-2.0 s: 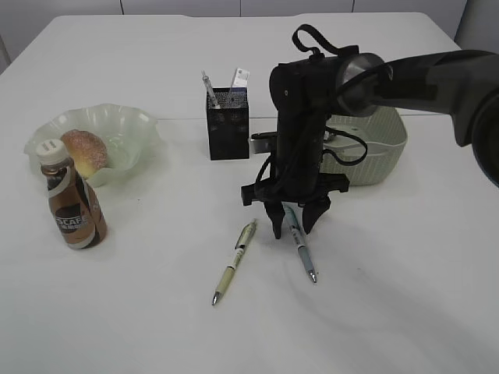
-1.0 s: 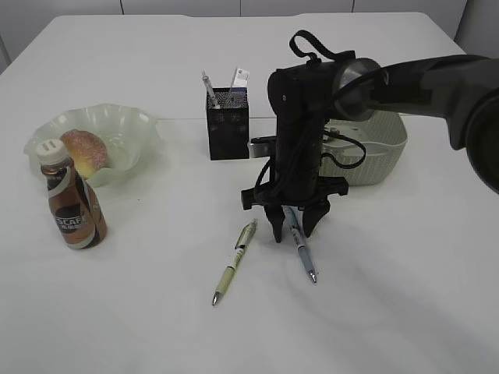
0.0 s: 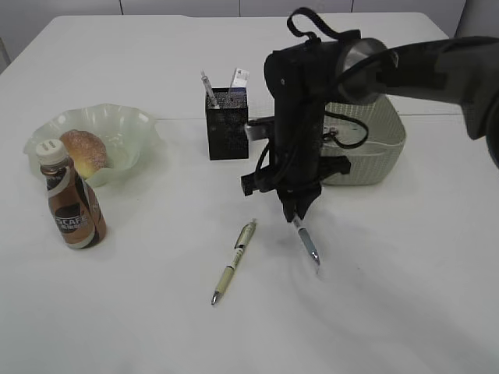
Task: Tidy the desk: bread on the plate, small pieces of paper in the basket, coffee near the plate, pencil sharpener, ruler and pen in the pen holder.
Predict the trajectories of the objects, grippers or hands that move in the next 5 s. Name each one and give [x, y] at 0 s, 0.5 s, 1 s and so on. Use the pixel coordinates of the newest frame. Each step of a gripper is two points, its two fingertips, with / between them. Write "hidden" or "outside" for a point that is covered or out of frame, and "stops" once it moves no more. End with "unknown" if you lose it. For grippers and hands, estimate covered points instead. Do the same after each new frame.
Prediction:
blue-grey pen: [301, 228] [301, 212] [290, 161] [256, 48] [245, 39] [237, 55] [236, 77] [224, 110] [224, 111] hidden hidden
robot's left gripper: outside outside outside outside outside outside outside outside outside/[37, 4] [162, 150]/[186, 159] [214, 236]/[236, 244]
robot's right gripper: [294, 216]/[298, 215] [291, 197]/[296, 196] [289, 159]/[293, 158] [258, 26]/[263, 25] [251, 23]/[255, 22] [242, 56]/[245, 55] [238, 61]/[248, 59] [240, 67]/[258, 65] [283, 3]/[305, 3] [339, 51]/[364, 49] [348, 59]/[374, 56]

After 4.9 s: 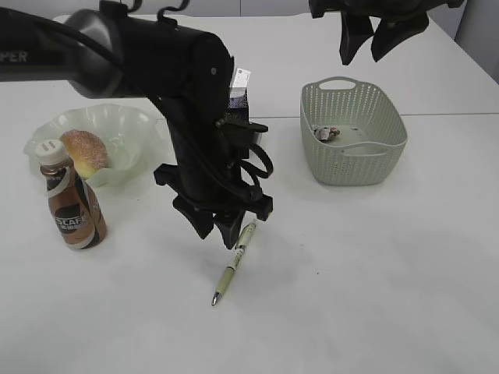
pale yellow pen: [235, 262] [235, 262] [235, 262] [233, 262] [228, 216] [189, 151] [173, 142] [176, 76] [218, 41] [224, 48] [226, 57]
robot's left gripper: [208, 233]/[230, 240] [232, 238]/[252, 245] [227, 257]/[246, 265] [233, 259]/[237, 261] [236, 205]/[240, 206] [186, 144]/[191, 146] [167, 146]/[172, 149] [178, 88]/[183, 90] [220, 19]/[224, 20] [239, 52]/[243, 53] [232, 70]/[235, 71]
robot's right gripper: [348, 59]/[373, 56] [351, 58]/[376, 55] [352, 58]/[377, 54] [358, 55]/[384, 51] stops

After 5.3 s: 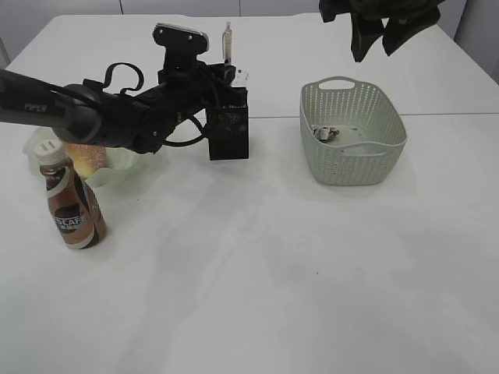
pale yellow pen: [228, 63] [222, 101] [221, 111] stops
robot's left gripper: [228, 72]/[232, 73] [215, 86]/[236, 87] [206, 57]/[233, 59] [126, 8]/[162, 14] outside outside stops
robot's right gripper: [360, 56]/[385, 50] [360, 56]/[385, 50] [358, 56]/[385, 51] [320, 24]/[362, 23] outside outside stops

